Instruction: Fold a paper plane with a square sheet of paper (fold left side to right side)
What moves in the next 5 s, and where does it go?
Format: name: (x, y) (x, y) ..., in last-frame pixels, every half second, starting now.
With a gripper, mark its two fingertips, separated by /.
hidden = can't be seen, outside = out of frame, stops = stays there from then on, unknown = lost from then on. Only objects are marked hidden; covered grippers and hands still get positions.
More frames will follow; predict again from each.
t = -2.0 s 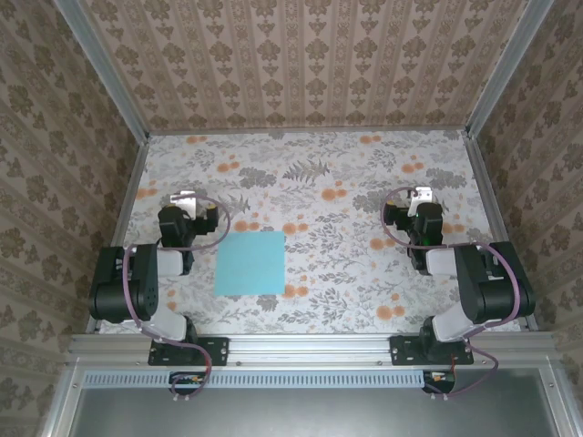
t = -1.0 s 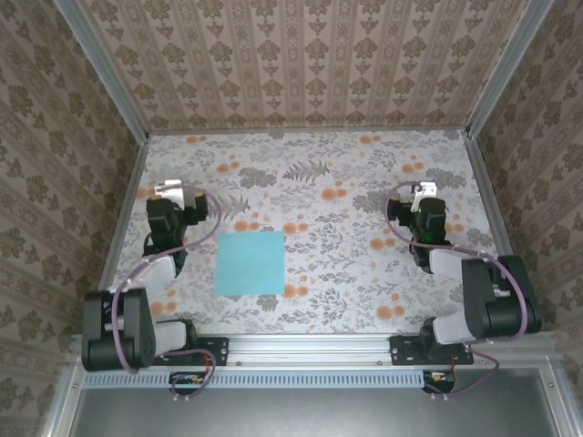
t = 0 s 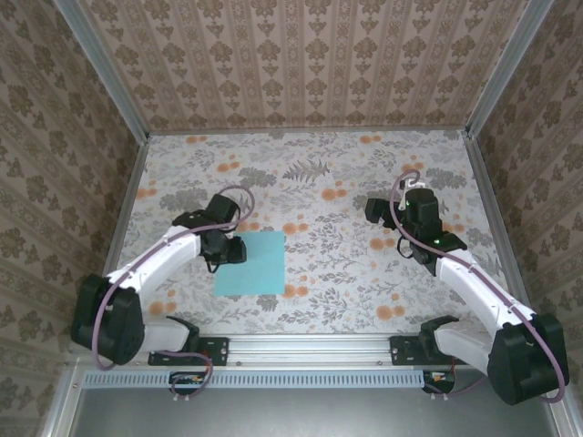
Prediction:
light blue paper sheet: (250, 263) (264, 253) (279, 242) (292, 233) (297, 229) (298, 228) (298, 228) (297, 227) (296, 225) (297, 225) (303, 210)
robot's left gripper: (231, 258)/(240, 258) (257, 265)/(259, 265) (273, 253)/(275, 253) (304, 232)/(306, 232) (294, 216)/(299, 216) (265, 235)/(276, 233) (271, 239)/(283, 236) (273, 245)/(285, 242) (276, 245)/(288, 242) (274, 240)/(286, 237) (252, 199)/(266, 194)
robot's right gripper: (372, 202)/(403, 206) (371, 204)/(403, 208) (370, 204)/(402, 208) (370, 203)/(401, 207) (358, 201)/(389, 205) (330, 200)/(361, 201) (312, 206)/(342, 205) (306, 214)/(335, 213) (295, 221)/(322, 219) (297, 227)/(309, 227) (301, 204)/(308, 205)

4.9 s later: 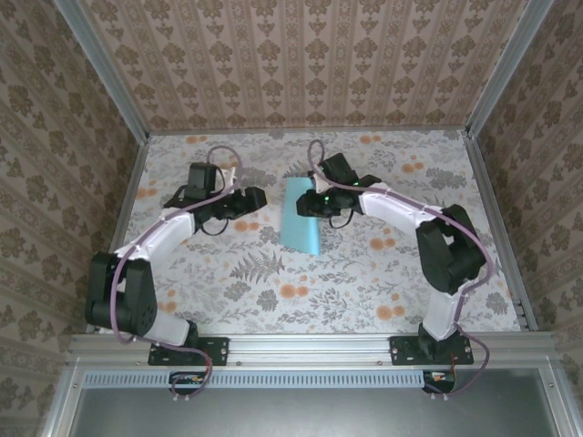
light blue paper sheet: (301, 215) (312, 192) (305, 192) (305, 197) (308, 222) (310, 236) (313, 238) (316, 240) stops
robot's left gripper: (254, 207)/(267, 201) (265, 179)/(273, 180) (287, 178)/(289, 183) (288, 183)/(288, 183) (289, 216)/(289, 216) (284, 232)/(284, 232) (282, 231)/(288, 229) (302, 226)/(311, 221) (306, 226)/(312, 222) (309, 225)/(310, 224) (302, 229)/(309, 225)
robot's right gripper: (299, 211)/(306, 211) (305, 188)/(308, 186) (303, 187)/(305, 185) (311, 184)/(320, 180) (327, 198)/(344, 196) (328, 226)/(335, 228) (325, 238)/(330, 239) (324, 237)/(330, 239) (327, 221)/(338, 225) (314, 227)/(321, 232) (322, 232)/(323, 232)

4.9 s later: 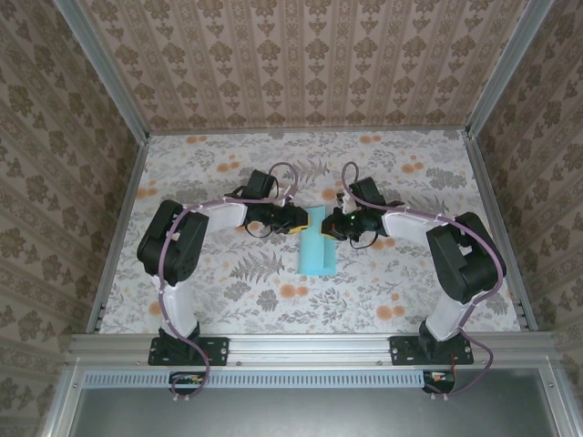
robot's left gripper: (305, 227)/(310, 225) (297, 235)/(308, 231) (300, 240)/(313, 237) stops
robot's right gripper: (320, 232)/(321, 233) (327, 236)/(328, 237) (328, 237)/(329, 238) (329, 231)/(340, 235) (349, 221)/(366, 226) (353, 222)/(370, 227) (353, 222)/(371, 228) (353, 222)/(371, 228) (349, 224)/(365, 229) (336, 235)/(338, 236) (330, 240)/(331, 240)

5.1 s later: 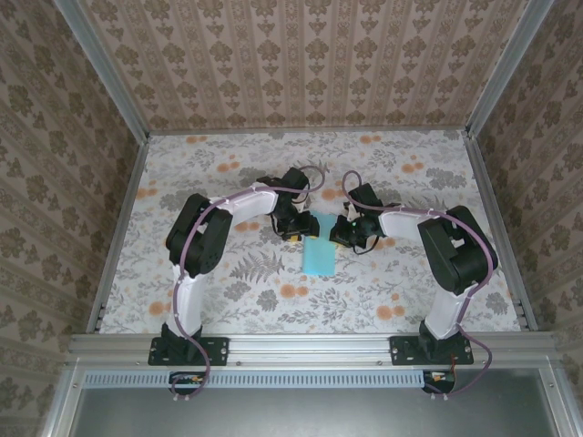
robot's left gripper: (301, 241)/(315, 239) (304, 224)/(318, 223) (319, 235)/(327, 233) (311, 247)/(318, 246) (305, 250)/(309, 250) (308, 245)/(312, 244) (312, 250)/(316, 249) (312, 250)/(316, 250) (312, 250)/(316, 250) (310, 259)/(314, 258) (303, 278)/(306, 277)
robot's right gripper: (331, 241)/(332, 241) (332, 242)/(333, 242) (332, 242)/(333, 243) (332, 242)/(333, 242) (331, 242)/(333, 242) (331, 242)/(332, 242) (330, 240)/(331, 241) (319, 224)/(320, 224) stops

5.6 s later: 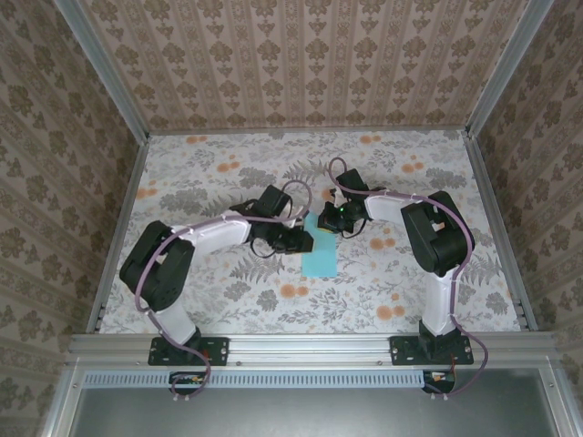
robot's left gripper: (308, 251)/(312, 251) (312, 251)/(317, 250) (313, 254)/(317, 254) (313, 254)/(317, 254) (312, 249)/(317, 249) (311, 241)/(315, 240) (307, 229)/(310, 228) (305, 216)/(308, 216) (298, 208)/(302, 207) (305, 229)/(309, 229) (304, 234)/(308, 234)
robot's right gripper: (320, 228)/(321, 228) (319, 227)/(320, 228) (327, 222)/(330, 223) (328, 259)/(330, 259) (330, 262)/(331, 262) (330, 262)/(331, 262) (330, 262)/(331, 262) (330, 262)/(331, 263) (327, 257)/(332, 259) (339, 242)/(351, 246) (335, 252)/(344, 257)

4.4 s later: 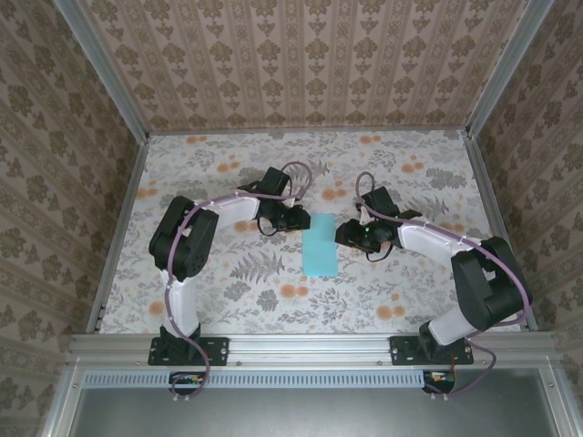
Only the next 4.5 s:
light blue paper sheet: (320, 245) (320, 245) (320, 246) (320, 246) (319, 245) (317, 242) (314, 238) (312, 235) (311, 233) (310, 230)
robot's left gripper: (305, 228)/(309, 228) (305, 233)/(309, 232) (304, 235)/(308, 234) (304, 235)/(308, 234) (304, 234)/(309, 234) (304, 234)/(309, 233) (296, 219)/(306, 219) (295, 228)/(309, 236) (316, 247)/(334, 262) (316, 244)/(334, 260)
robot's right gripper: (337, 240)/(349, 245) (335, 251)/(345, 256) (333, 258)/(342, 263) (329, 257)/(336, 261) (327, 252)/(335, 257) (324, 244)/(333, 248) (325, 242)/(329, 244) (322, 228)/(323, 229) stops

